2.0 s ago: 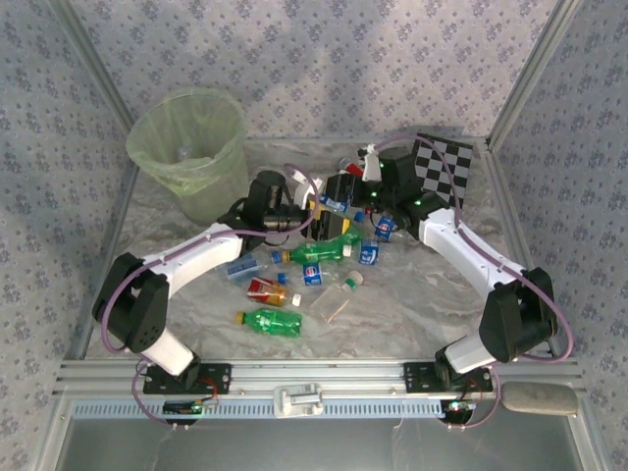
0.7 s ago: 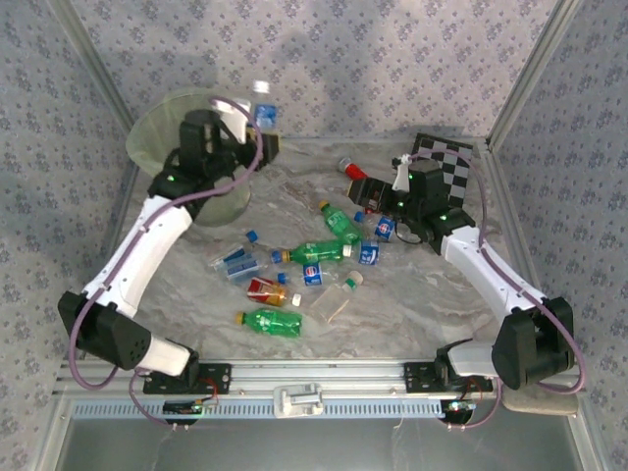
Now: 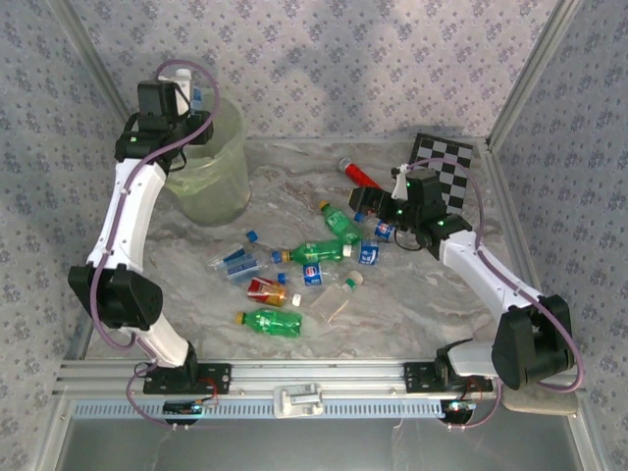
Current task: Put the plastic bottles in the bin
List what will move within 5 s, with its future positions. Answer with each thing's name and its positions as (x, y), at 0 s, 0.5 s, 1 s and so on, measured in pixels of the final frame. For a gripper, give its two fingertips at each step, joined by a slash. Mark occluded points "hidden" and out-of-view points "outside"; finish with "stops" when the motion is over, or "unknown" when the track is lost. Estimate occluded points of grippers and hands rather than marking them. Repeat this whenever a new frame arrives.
clear bottle with blue label and white cap: (192, 106) (199, 124) (204, 154) hidden hidden hidden (208, 161) stops
clear bottle with blue label and white cap: (372, 253) (372, 253) (372, 253) (372, 253) (372, 253) (372, 253) (372, 254) (371, 258) (371, 263) (369, 243) (367, 223)
robot's left gripper: (181, 121)/(203, 121) (185, 140)/(207, 140) (177, 137)/(212, 136) (198, 133)/(234, 131) (258, 186)/(288, 185) (260, 201)/(291, 198) (263, 205)/(294, 200) (265, 206)/(295, 202) (266, 207)/(296, 203) (266, 207)/(296, 203) (279, 204)/(308, 203)
robot's right gripper: (352, 198)/(378, 207) (353, 198)/(378, 208) (353, 198)/(379, 208) (354, 200)/(381, 210) (358, 194)/(390, 197) (355, 227)/(386, 219) (351, 242)/(379, 232) (348, 259)/(376, 245) (357, 267)/(382, 252) (360, 265)/(377, 254) (354, 224)/(372, 220)

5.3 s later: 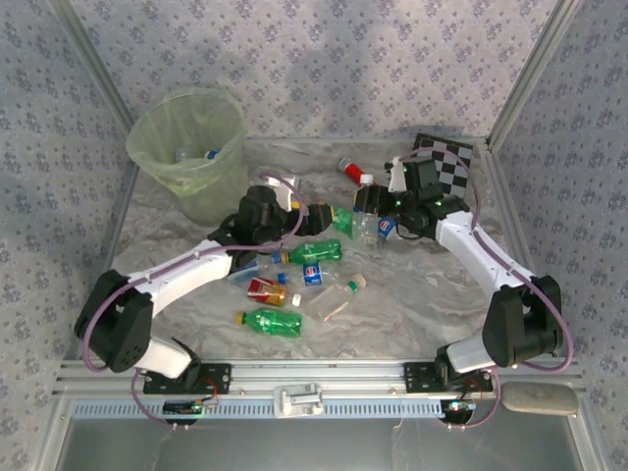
clear bottle with blue label and white cap: (366, 211) (359, 204) (356, 199) (353, 199) (324, 172) (255, 119) (194, 104) (180, 112) hidden hidden (199, 157)
robot's left gripper: (305, 207)/(331, 209) (337, 222)/(360, 226) (347, 221)/(362, 224) (350, 222)/(361, 224) (322, 200)/(336, 203) (251, 135)/(270, 137) (179, 130)/(200, 129) (176, 150)/(196, 148) (172, 146)/(204, 141) (225, 152)/(261, 153) (272, 193)/(303, 194)
robot's right gripper: (357, 200)/(372, 204) (353, 189)/(363, 197) (352, 188)/(361, 196) (351, 185)/(368, 199) (375, 181)/(397, 194) (372, 192)/(394, 206) (369, 196)/(391, 211) (367, 194)/(389, 208) (366, 193)/(390, 206) (351, 198)/(381, 200) (359, 213)/(389, 207)

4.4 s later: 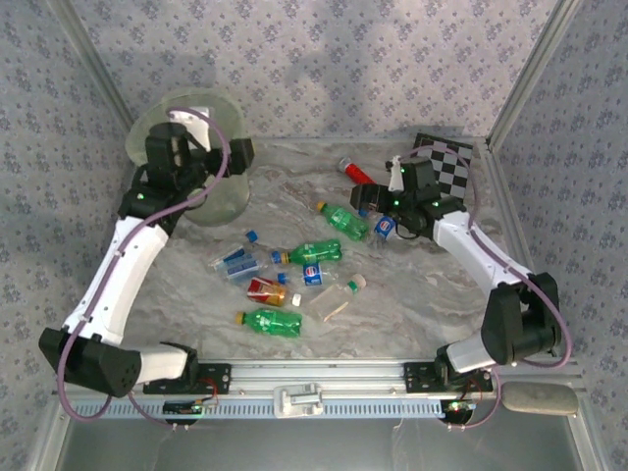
Pepsi bottle with blue cap: (385, 227) (385, 227) (383, 227) (382, 228) (378, 228) (372, 223) (362, 205) (345, 203) (343, 202) (332, 202) (304, 172)
robot's left gripper: (208, 141)/(246, 141) (263, 189)/(294, 189) (288, 211)/(319, 214) (292, 214)/(322, 217) (289, 220)/(320, 222) (291, 226)/(321, 229) (319, 223)/(343, 226) (331, 223)/(355, 228) (340, 222)/(356, 225) (332, 220)/(346, 222) (303, 205)/(320, 207)
robot's right gripper: (354, 196)/(384, 201) (356, 209)/(388, 205) (370, 225)/(394, 218) (371, 228)/(392, 220) (365, 231)/(387, 224) (366, 227)/(382, 223) (354, 200)/(367, 203) (339, 197)/(349, 202) (338, 195)/(347, 200) (344, 187)/(360, 197) (366, 184)/(389, 195)

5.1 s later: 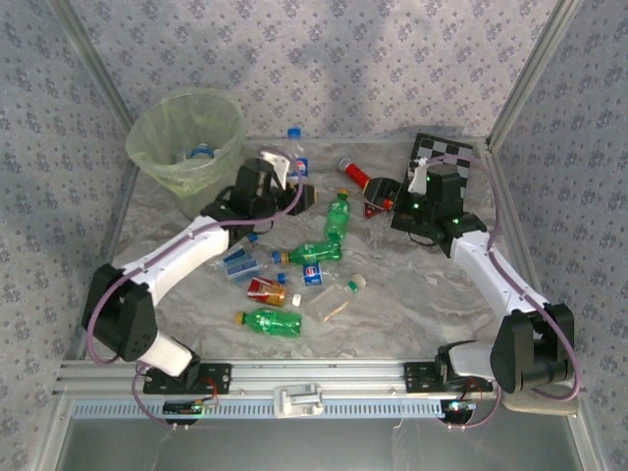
Pepsi bottle with blue cap: (297, 165) hidden hidden hidden hidden hidden hidden (193, 132) stops
green bottle with yellow cap: (337, 216) (337, 216) (337, 216) (337, 216) (337, 216) (337, 216) (337, 216) (337, 216) (341, 211) (345, 205) (348, 201)
robot's left gripper: (294, 188)/(312, 191) (209, 127)/(232, 127) (176, 141)/(198, 139) (177, 152)/(208, 149) (186, 145)/(223, 139) (257, 187)/(289, 189) (267, 216)/(299, 215) (259, 218)/(292, 217) (251, 222)/(284, 220) (260, 214)/(292, 213) (295, 209)/(321, 214)
robot's right gripper: (367, 188)/(390, 199) (366, 197)/(390, 209) (366, 197)/(390, 209) (369, 197)/(393, 208) (368, 198)/(392, 210) (346, 199)/(372, 209) (331, 198)/(356, 206) (328, 204)/(349, 211) (329, 204)/(345, 209) (334, 182)/(349, 188) (343, 186)/(358, 192)

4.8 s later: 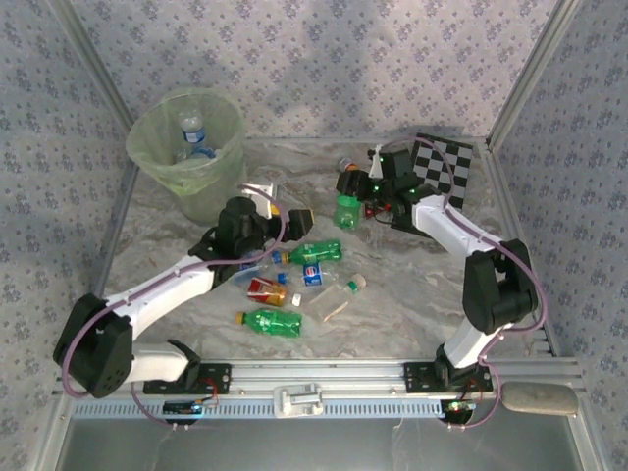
green bottle with yellow cap: (347, 201) (349, 202) (350, 203) (351, 203) (351, 203) (344, 198) (315, 171) (256, 110) (184, 103) (189, 128) (194, 170)
robot's left gripper: (282, 209)/(310, 211) (318, 209)/(341, 216) (339, 210)/(359, 217) (345, 214)/(360, 219) (347, 215)/(359, 219) (341, 212)/(353, 214) (314, 190)/(328, 192) (244, 126)/(263, 128) (176, 123)/(197, 121) (182, 142)/(202, 139) (174, 142)/(208, 137)
robot's right gripper: (339, 184)/(354, 190) (344, 191)/(359, 197) (343, 189)/(358, 194) (342, 188)/(356, 193) (342, 187)/(358, 193) (347, 181)/(370, 189) (367, 181)/(393, 192) (366, 192)/(392, 204) (367, 194)/(392, 206) stops

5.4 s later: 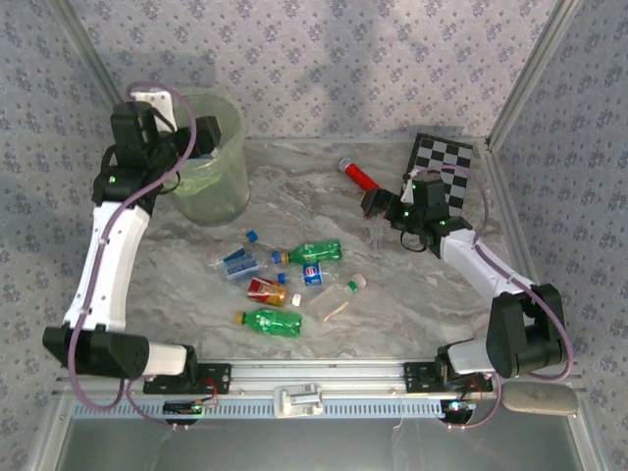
clear square bottle with green neck band: (335, 299) (335, 299) (335, 299) (335, 299) (336, 300) (338, 301) (342, 270) (346, 255) (342, 246) (324, 207) (305, 169)
green bottle with yellow cap: (314, 252) (314, 252) (314, 252) (314, 252) (314, 252) (314, 252) (313, 244) (308, 238) stops
robot's left gripper: (174, 128)/(211, 123) (239, 199)/(270, 201) (266, 219)/(296, 218) (264, 223)/(294, 222) (262, 223)/(292, 221) (262, 223)/(293, 222) (289, 227)/(315, 232) (322, 254)/(342, 262) (330, 256)/(348, 263) (334, 251)/(346, 255) (309, 211)/(323, 215)
robot's right gripper: (366, 200)/(392, 213) (358, 210)/(384, 223) (354, 261)/(381, 275) (347, 277)/(369, 292) (351, 281)/(365, 292) (354, 280)/(365, 290) (355, 248)/(367, 254) (357, 230)/(368, 234) (355, 217)/(366, 222) (352, 207)/(367, 214) (368, 189)/(393, 204)

